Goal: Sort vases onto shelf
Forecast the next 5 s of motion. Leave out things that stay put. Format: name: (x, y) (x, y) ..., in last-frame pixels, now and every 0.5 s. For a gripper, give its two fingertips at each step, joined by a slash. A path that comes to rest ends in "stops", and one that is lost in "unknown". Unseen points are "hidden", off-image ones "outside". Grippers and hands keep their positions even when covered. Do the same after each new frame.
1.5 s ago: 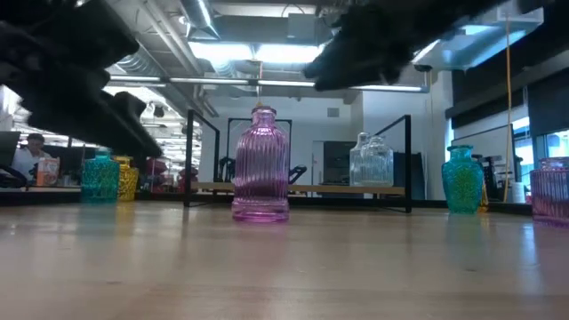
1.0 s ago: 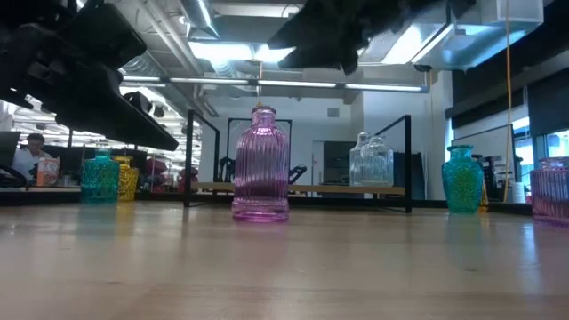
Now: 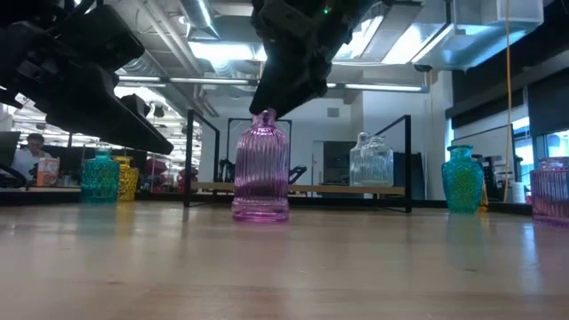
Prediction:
tall pink ribbed bottle vase: (261, 165) (278, 143) (294, 121) (310, 100) (321, 111) (328, 131) (330, 146) (332, 154) (333, 158) stops
robot's right gripper: (256, 115)/(267, 123) (255, 127)/(260, 129) (273, 101)/(276, 104) (302, 66)/(305, 69) (311, 81)/(316, 83) (321, 108)/(327, 109) (325, 121)/(332, 122) (329, 131)/(336, 132) (327, 134)/(334, 134) stops

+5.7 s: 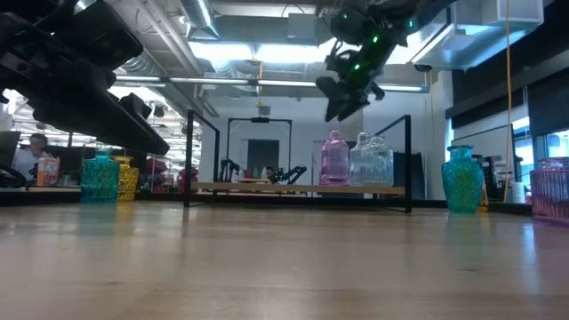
flat pink ribbed vase: (557, 192) (557, 192) (557, 192) (557, 192) (556, 192) (556, 192) (548, 194) (510, 206) (495, 209) stops
robot's left gripper: (165, 150)/(150, 144) (177, 152)/(166, 146) (180, 147)/(170, 140) (187, 131)/(177, 122) stops
robot's right gripper: (327, 119)/(338, 119) (372, 69)/(379, 72) (475, 77)/(473, 82) (543, 138)/(545, 140) (550, 154)/(552, 155) (557, 164)/(559, 164) (557, 163)/(557, 163) (488, 125)/(488, 128) (473, 109)/(473, 118) (531, 141)/(508, 155) outside

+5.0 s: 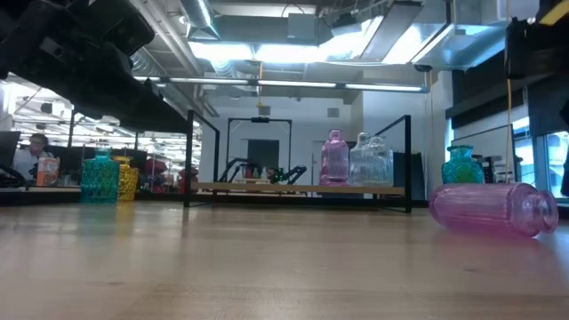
flat pink ribbed vase: (493, 209) (476, 209) (462, 207) (450, 205) (440, 203) stops
robot's right gripper: outside (523, 234)/(526, 228) (509, 223)/(512, 217) (490, 209)/(495, 206) (477, 198)/(480, 195) (479, 198)/(480, 197) (476, 172)/(480, 156) (445, 191)/(443, 163) (439, 210)/(438, 185) (448, 225)/(445, 202) (442, 221)/(443, 200)

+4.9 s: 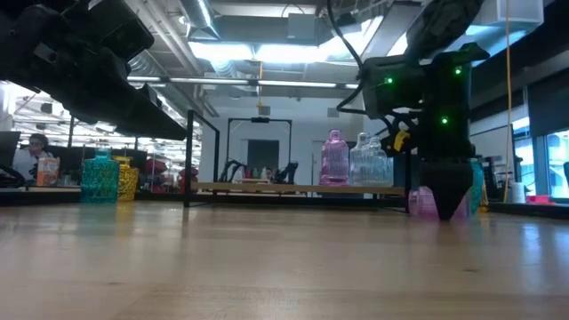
flat pink ribbed vase: (440, 202) (430, 199) (430, 198) (393, 186) (333, 167) (316, 163) (311, 180) (312, 186) stops
robot's right gripper: (443, 222)/(445, 200) (434, 209)/(435, 195) (435, 207)/(433, 193) (408, 193)/(404, 180) (336, 168)/(337, 163) (319, 150)/(321, 154) (317, 184)/(319, 184) (317, 189)/(321, 188) (329, 165)/(331, 167) (326, 111)/(327, 119) (307, 97)/(313, 109)

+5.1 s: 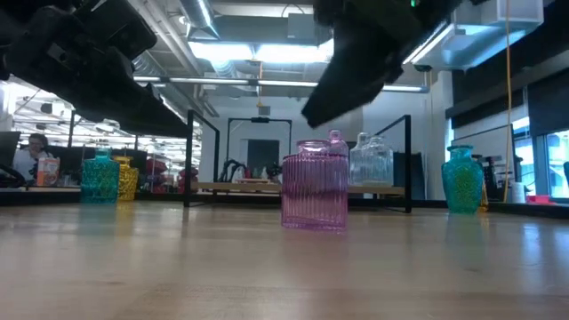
flat pink ribbed vase: (314, 187) (313, 187) (312, 186) (316, 176) (333, 141) (330, 136) (330, 143) (332, 153) (333, 162) stops
robot's right gripper: (308, 115)/(314, 124) (310, 141)/(313, 145) (308, 153)/(310, 154) (314, 150)/(315, 150) (330, 107)/(329, 108) (324, 112)/(324, 110) (327, 132)/(327, 129) (327, 138)/(327, 135) (329, 145)/(330, 142) (325, 150)/(326, 148) (325, 151)/(326, 148)

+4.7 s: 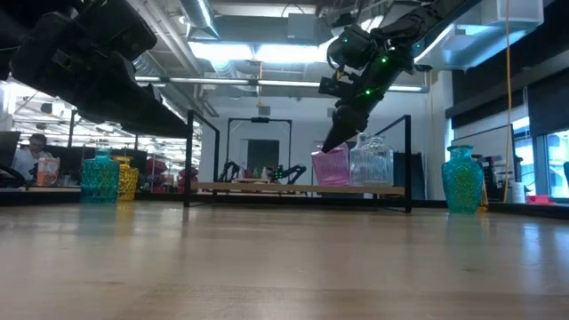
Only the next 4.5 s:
robot's right gripper: (324, 150)/(326, 148) (325, 151)/(327, 148) (330, 154)/(332, 149) (326, 148)/(329, 144) (331, 149)/(333, 143) (339, 147)/(339, 138) (344, 155)/(344, 144) (344, 154)/(345, 142) (343, 151)/(344, 140) (341, 84)/(338, 84)

